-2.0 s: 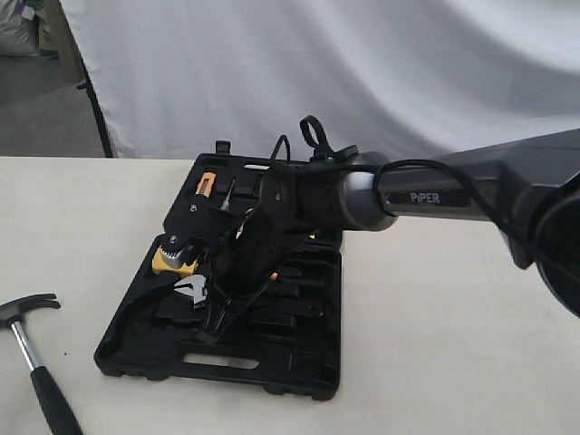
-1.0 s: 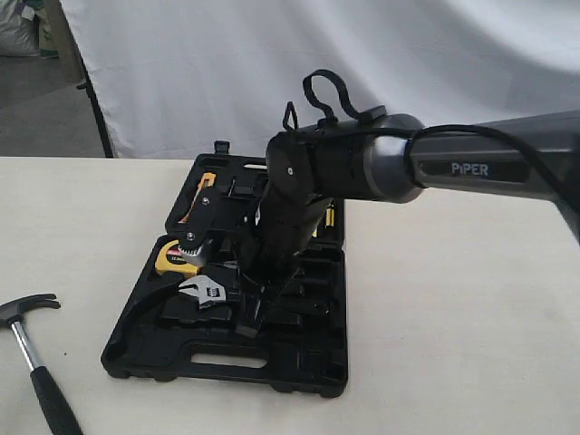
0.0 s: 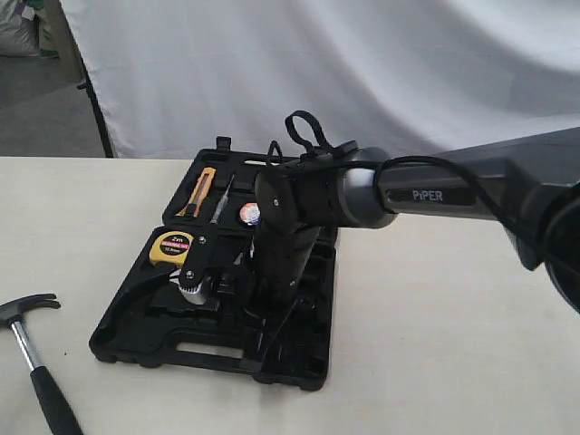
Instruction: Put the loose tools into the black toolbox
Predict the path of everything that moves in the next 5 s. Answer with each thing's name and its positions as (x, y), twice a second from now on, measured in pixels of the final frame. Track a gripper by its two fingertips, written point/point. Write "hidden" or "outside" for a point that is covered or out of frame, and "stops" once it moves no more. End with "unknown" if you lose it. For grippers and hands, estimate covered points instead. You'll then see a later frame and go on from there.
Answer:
black toolbox: (230, 272) (233, 281) (249, 280) stops
adjustable wrench: (238, 292) (240, 302) (256, 302) stops
robot's right gripper: (251, 335)/(251, 335) (326, 347)/(326, 347) (301, 273)/(301, 273) (262, 296)/(262, 296) (326, 299)/(326, 299) (320, 297)/(320, 297) (224, 270)/(224, 270) (199, 283)/(199, 283) (189, 273)/(189, 273) (192, 307)/(192, 307) (191, 289)/(191, 289)

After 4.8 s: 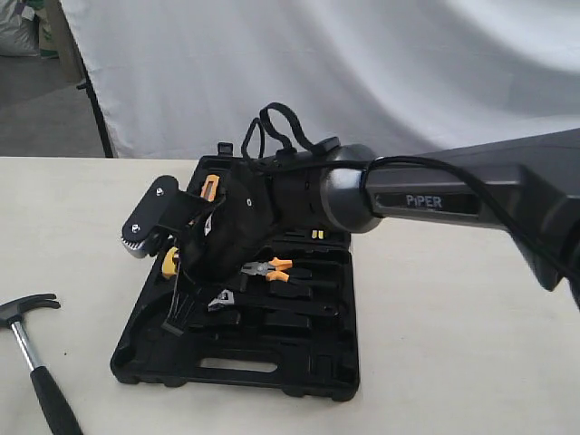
black toolbox: (249, 280) (250, 279) (252, 276) (255, 277) (263, 280) (271, 282) (274, 284) (276, 287) stops
adjustable wrench: (256, 302) (260, 301) (266, 301) (270, 302) (279, 304) (288, 307) (290, 309) (288, 309) (286, 307) (293, 311) (297, 317)
robot's right gripper: (188, 284)/(188, 284) (206, 294)/(206, 294) (222, 243)/(222, 243) (235, 309)/(267, 250) (260, 323)/(275, 273) (282, 323)/(283, 304) (284, 323)/(285, 305) (275, 322)/(277, 304) (275, 316)/(277, 298) (288, 315)/(290, 301) (286, 343)/(289, 330)

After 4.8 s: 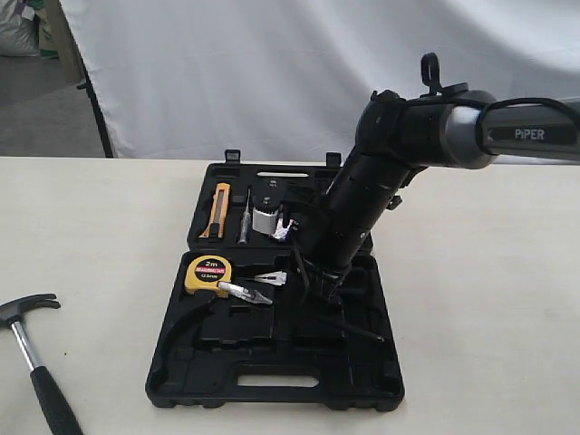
adjustable wrench: (297, 313) (297, 323) (297, 333) (296, 329) (301, 324) (301, 324) (301, 319) (302, 299) stops
robot's right gripper: (283, 320)/(285, 307) (288, 350)/(290, 338) (284, 331)/(285, 328) (284, 330)/(285, 327) (269, 343)/(287, 303) (282, 313)/(297, 273) (283, 331)/(298, 283) (293, 306)/(298, 291) (294, 301)/(294, 295) (297, 297)/(297, 292) (299, 313)/(299, 309)

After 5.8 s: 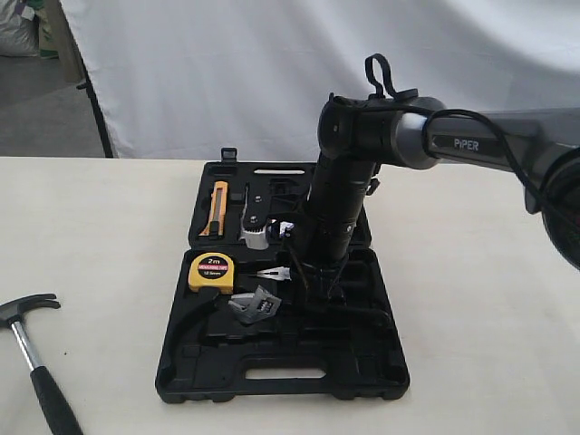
adjustable wrench: (304, 310) (305, 307) (305, 304) (305, 304) (305, 304) (305, 304) (305, 304) (297, 287) (285, 281) (281, 286) (292, 288)
robot's right gripper: (303, 312)/(303, 308) (301, 327)/(303, 283) (293, 297)/(299, 251) (292, 291)/(292, 289) (292, 297)/(293, 295) (281, 309)/(294, 267) (287, 319)/(292, 279) (283, 299)/(283, 283) (265, 287)/(266, 271) (268, 305)/(268, 289) (278, 296)/(280, 281)

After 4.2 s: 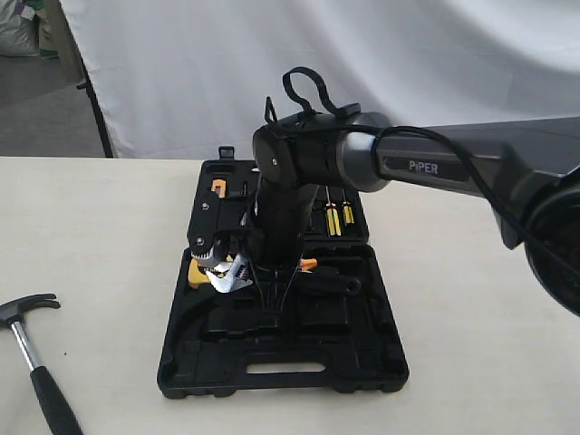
adjustable wrench: (280, 279) (282, 290) (298, 286) hidden hidden (297, 305) (297, 306) (295, 309) (295, 309) (295, 309) (291, 293)
robot's right gripper: (264, 289)/(265, 273) (267, 305)/(267, 289) (284, 293)/(285, 277) (294, 291)/(294, 285) (287, 306)/(285, 247) (276, 233)/(284, 201) (285, 303)/(285, 303) (275, 264)/(275, 264) (281, 320)/(287, 286) (277, 331)/(284, 298) (277, 313)/(278, 298)

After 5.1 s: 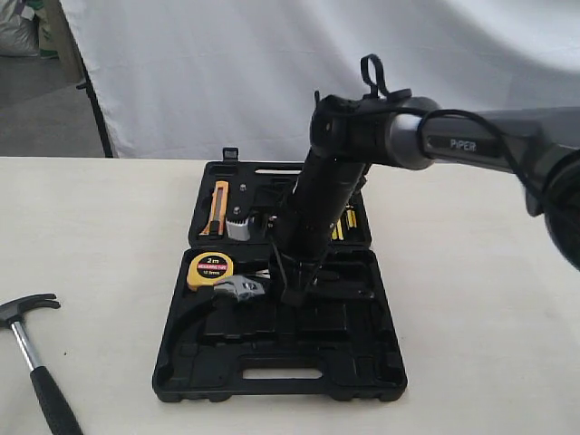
adjustable wrench: (291, 291) (288, 279) (280, 295) (288, 301) (290, 303) (290, 306) (289, 307) (289, 308) (288, 309) (288, 309) (293, 314)
robot's right gripper: (275, 302)/(277, 287) (284, 297)/(287, 281) (265, 307)/(267, 289) (274, 313)/(276, 295) (277, 317)/(279, 299) (276, 317)/(278, 298) (269, 315)/(277, 266) (267, 302)/(267, 302) (264, 294)/(264, 294) (237, 307)/(237, 307) (242, 292)/(242, 292)

